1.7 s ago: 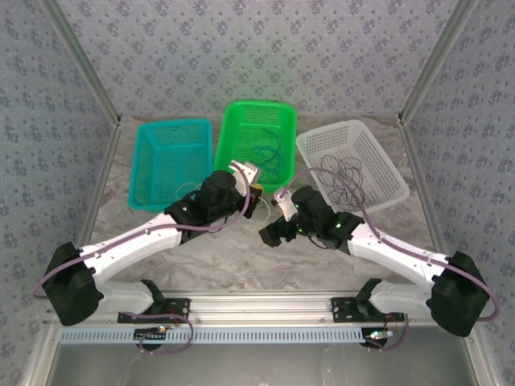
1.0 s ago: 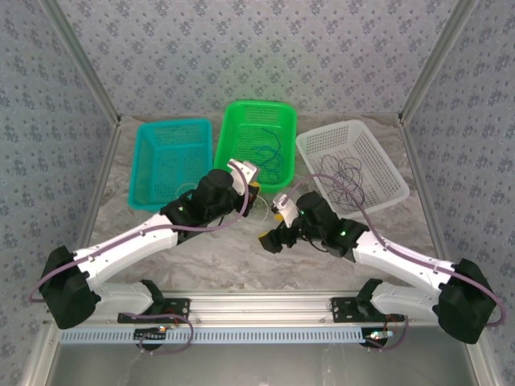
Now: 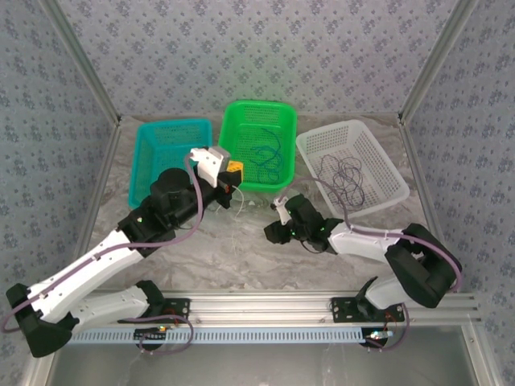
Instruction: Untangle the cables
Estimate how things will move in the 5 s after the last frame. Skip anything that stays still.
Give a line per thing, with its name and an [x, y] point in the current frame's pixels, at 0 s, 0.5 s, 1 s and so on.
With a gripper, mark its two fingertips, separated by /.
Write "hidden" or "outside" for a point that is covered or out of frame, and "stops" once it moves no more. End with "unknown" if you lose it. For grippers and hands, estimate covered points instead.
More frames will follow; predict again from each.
white cable: [226, 203] [228, 201] [232, 197] [236, 190] [226, 175] [214, 158] [192, 144] [178, 153] [179, 158] [179, 153] [179, 150]
robot's left gripper: [241, 165]/[242, 166] [245, 157]/[246, 158] [255, 155]/[255, 155] [263, 151]/[263, 151] [246, 121]/[246, 121] [216, 102]/[217, 102] [180, 107]/[181, 107] [161, 115]/[161, 115] [156, 115]/[157, 114] [147, 126]/[148, 126] [154, 137]/[177, 131]
robot's right gripper: [266, 230]/[274, 226] [255, 239]/[273, 222] [243, 231]/[265, 216] [232, 218]/[250, 209] [252, 226]/[262, 222] [265, 234]/[278, 229] [264, 229]/[280, 222] [267, 228]/[285, 221] [271, 230]/[290, 222] [273, 231]/[292, 222] [278, 232]/[300, 224]

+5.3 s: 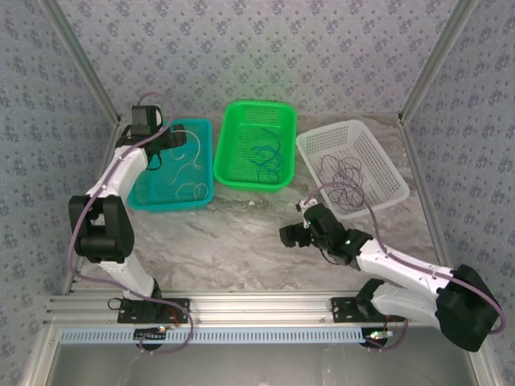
white cable: [185, 154] [188, 164] [192, 172] [192, 174] [193, 177] [193, 177] [191, 171] [190, 172] [188, 173] stops
robot's left gripper: [151, 140]/[178, 134] [147, 155]/[176, 157] [152, 156]/[180, 161] [161, 160]/[188, 167] [162, 162]/[189, 169] [161, 162]/[188, 169] [156, 172]/[185, 179] [139, 167]/[170, 167] [133, 169]/[165, 162] [152, 181]/[183, 175] [202, 187]/[229, 193]
robot's right gripper: [284, 230]/[307, 223] [280, 227]/[302, 221] [246, 183]/[263, 171] [213, 180]/[223, 163] [198, 175]/[206, 160] [199, 169]/[200, 168] [192, 151]/[192, 150] [198, 166]/[199, 166] [190, 158]/[201, 149] [223, 175]/[238, 166] [271, 213]/[284, 207]

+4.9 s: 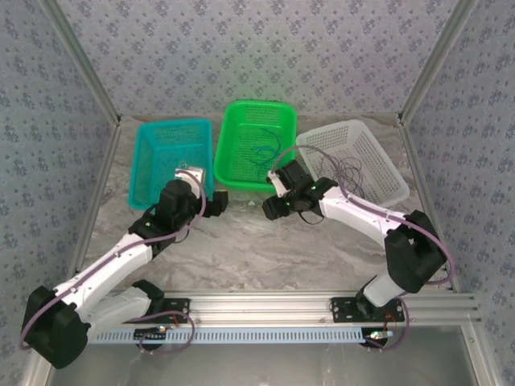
white cable: [274, 219] [274, 219] [273, 218] [271, 215] [268, 209] [267, 202] [266, 192] [266, 179] [270, 179] [262, 169] [259, 163]
robot's left gripper: [195, 187]/[223, 191] [209, 190]/[236, 197] [209, 189]/[236, 197] [210, 190]/[237, 197] [227, 193]/[250, 203] [241, 200]/[258, 212] [249, 203]/[266, 214] [252, 191]/[273, 202] [235, 194]/[257, 204] [236, 205]/[254, 207] [246, 199]/[263, 199]
robot's right gripper: [268, 210]/[281, 204] [273, 216]/[285, 212] [274, 223]/[283, 219] [271, 209]/[271, 209] [268, 199]/[268, 199] [269, 183]/[269, 183] [269, 172]/[269, 172] [274, 155]/[274, 155] [276, 145]/[276, 145] [275, 135]/[275, 135] [268, 127]/[268, 127]

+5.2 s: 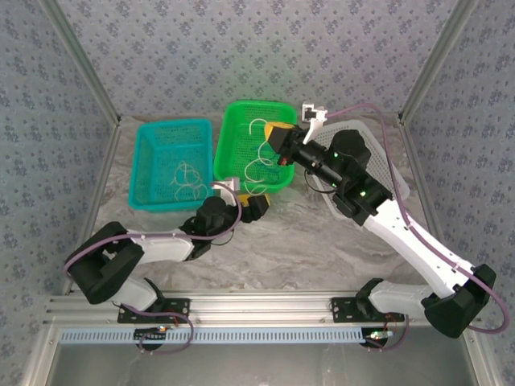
white cable: [258, 161] [256, 160] [262, 154] [278, 146] [299, 147] [320, 148] [332, 147] [339, 140] [331, 126] [310, 126] [288, 128]
robot's left gripper: [251, 197]/[267, 196] [255, 195]/[263, 194] [258, 196]/[261, 195] [264, 211]/[265, 211] [277, 245]/[278, 245] [269, 260]/[269, 260] [260, 258]/[260, 258] [258, 255]/[258, 255] [237, 229]/[256, 247] [212, 184]/[240, 199] [255, 143]/[279, 163]
robot's right gripper: [267, 126]/[268, 126] [265, 125]/[265, 125] [270, 117]/[271, 117] [301, 91]/[302, 91] [337, 78]/[338, 78] [362, 71]/[363, 71] [393, 69]/[393, 69] [400, 71]/[400, 71] [352, 76]/[353, 76] [320, 74]/[321, 74] [303, 69]/[303, 69]

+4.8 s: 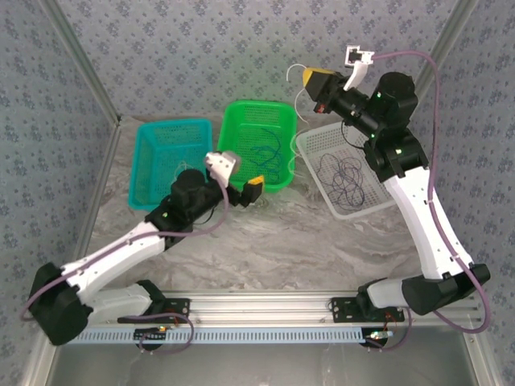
white cable: [297, 123] [274, 134] [268, 125] [198, 155] [184, 171] [186, 178] [188, 179] [188, 179] [190, 181] stops
robot's left gripper: [235, 159]/[261, 177] [274, 139]/[288, 152] [252, 132]/[253, 132] [186, 135]/[186, 135] [174, 151]/[181, 150] [154, 160]/[182, 154] [163, 169]/[190, 169] [165, 170]/[192, 172] [157, 178]/[184, 180] [153, 177]/[179, 178] [147, 177]/[174, 176]
robot's right gripper: [306, 72]/[307, 72] [296, 72]/[297, 71] [296, 78]/[297, 78] [247, 105]/[268, 110] [264, 123]/[287, 125] [311, 151]/[340, 149] [336, 181]/[364, 180] [341, 181]/[370, 180] [341, 177]/[369, 176] stops

